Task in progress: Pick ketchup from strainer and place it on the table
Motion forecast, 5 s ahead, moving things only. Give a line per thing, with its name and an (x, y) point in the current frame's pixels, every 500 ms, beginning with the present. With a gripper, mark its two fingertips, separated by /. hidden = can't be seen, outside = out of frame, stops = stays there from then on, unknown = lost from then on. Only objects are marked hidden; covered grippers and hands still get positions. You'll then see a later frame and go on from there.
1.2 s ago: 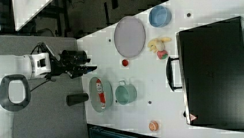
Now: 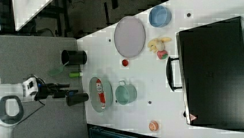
red ketchup bottle: (101, 93) (101, 93) (101, 93) (101, 93) (101, 93) (96, 93) (88, 93) (80, 93) (87, 85) (104, 72) (123, 67)
black robot gripper: (70, 86)/(78, 91) (74, 91)/(82, 95) (79, 96)/(85, 99) (88, 94)/(93, 96) (96, 92)/(100, 93) (95, 92)/(100, 92) (87, 92)/(92, 92) (79, 92)/(84, 93) (87, 85)/(92, 85) (105, 72)/(110, 73) (123, 67)/(128, 69)

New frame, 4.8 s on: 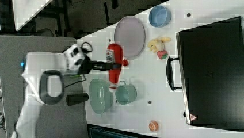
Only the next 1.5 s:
red ketchup bottle: (114, 65) (128, 70) (136, 75) (145, 80)
black robot gripper: (116, 65)/(121, 66) (128, 70)/(133, 71) (136, 74)/(141, 75) (144, 78)/(149, 80)

